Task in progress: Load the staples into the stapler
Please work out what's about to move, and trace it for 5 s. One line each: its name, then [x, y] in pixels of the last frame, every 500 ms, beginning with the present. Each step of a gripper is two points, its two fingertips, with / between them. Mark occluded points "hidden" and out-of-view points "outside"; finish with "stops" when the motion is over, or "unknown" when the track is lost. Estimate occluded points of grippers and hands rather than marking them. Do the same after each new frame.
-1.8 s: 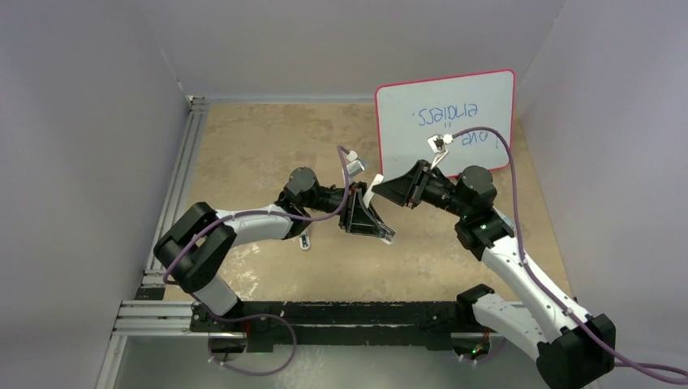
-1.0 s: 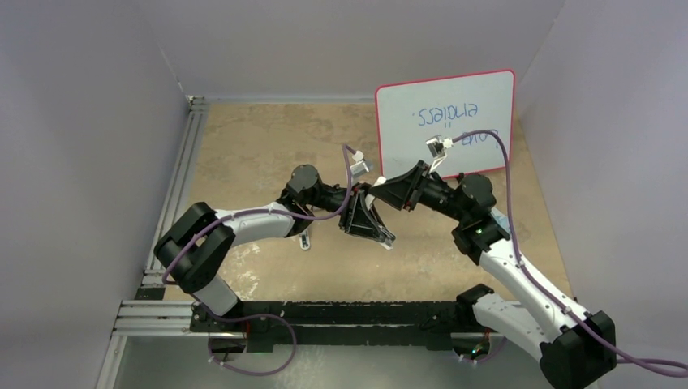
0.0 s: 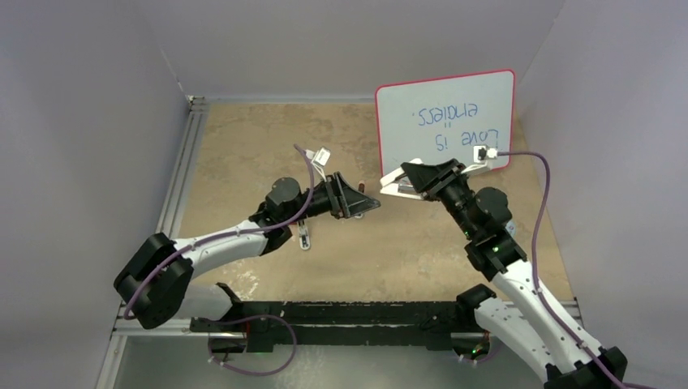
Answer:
white stapler: [401, 182] [408, 175] [411, 172] [399, 180] [386, 194] [382, 200] [385, 203] [392, 203] [393, 213] [391, 217] [388, 219]
robot's left gripper: [372, 203]/[380, 203] [399, 190]/[400, 183] [423, 184]/[422, 182] [414, 194]/[413, 193] [391, 219]/[390, 220] [382, 227]/[381, 228] [378, 238]/[379, 238] [373, 244]/[376, 244] [355, 228]/[363, 230] [361, 236]/[372, 236] [380, 231]/[388, 230]
robot's right gripper: [404, 163]/[409, 165] [419, 152]/[420, 155] [418, 152]/[419, 156] [412, 156]/[414, 159] [396, 167]/[400, 169] [395, 173]/[400, 175] [401, 174]/[407, 177] [412, 174]/[419, 177] [399, 181]/[407, 183] [395, 187]/[403, 189] [393, 190]/[401, 193]

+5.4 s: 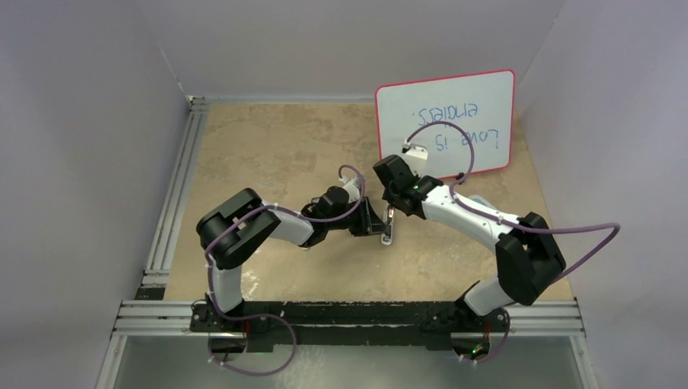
robot's left gripper: [386, 230]/[389, 229] [387, 231]/[389, 230] [387, 231]/[389, 230] [385, 231]/[390, 230] [380, 228]/[389, 227] [360, 187]/[381, 193] [310, 175]/[335, 179] [276, 184]/[305, 184] stops
robot's right gripper: [393, 191]/[401, 193] [391, 192]/[400, 194] [389, 192]/[399, 193] [384, 191]/[399, 194] [388, 178]/[407, 184] [390, 155]/[416, 165] [347, 162]/[357, 161] [320, 194]/[320, 194] [325, 199]/[328, 199] stops

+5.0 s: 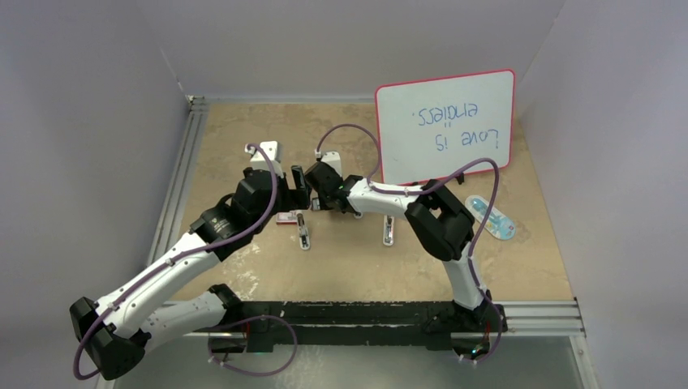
robot's left gripper: [280, 187]/[310, 187] [280, 187]/[310, 187] [280, 187]/[310, 187] [280, 187]/[310, 187] [281, 187]/[310, 187] [280, 187]/[310, 187] [277, 188]/[307, 187] [267, 191]/[297, 186] stops
robot's right gripper: [327, 200]/[332, 199] [327, 197]/[330, 197] [331, 200]/[333, 200] [332, 208]/[335, 208] [332, 235]/[335, 234] [327, 235]/[339, 232] [331, 232]/[338, 230] stops

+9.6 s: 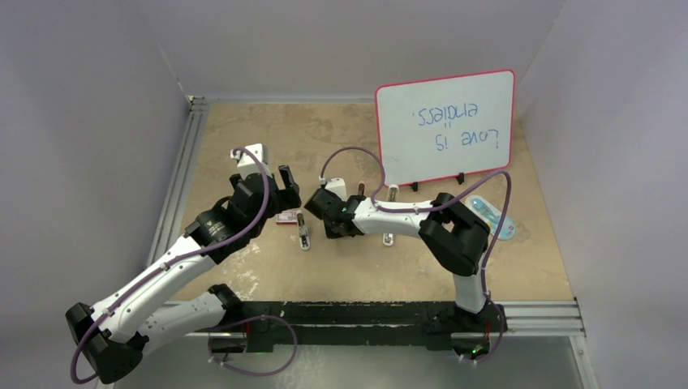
robot's left gripper: [266, 190]/[296, 186] [266, 190]/[296, 185] [265, 190]/[296, 185] [287, 190]/[316, 189] [297, 191]/[325, 192] stops
robot's right gripper: [335, 230]/[338, 229] [336, 229]/[338, 229] [346, 220]/[348, 219] [385, 215]/[388, 216] [388, 218]/[390, 218] stops

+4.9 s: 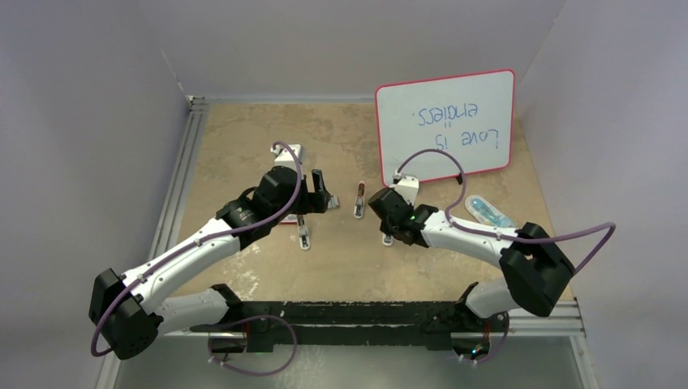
robot's right gripper: [389, 222]/[391, 222] [388, 222]/[391, 223] [389, 221]/[391, 222] [389, 222]/[391, 222] [389, 223]/[391, 223] [388, 223]/[391, 223] [385, 220]/[392, 221] [383, 219]/[390, 220] [381, 220]/[388, 221] [380, 221]/[387, 222] [373, 204]/[376, 204]

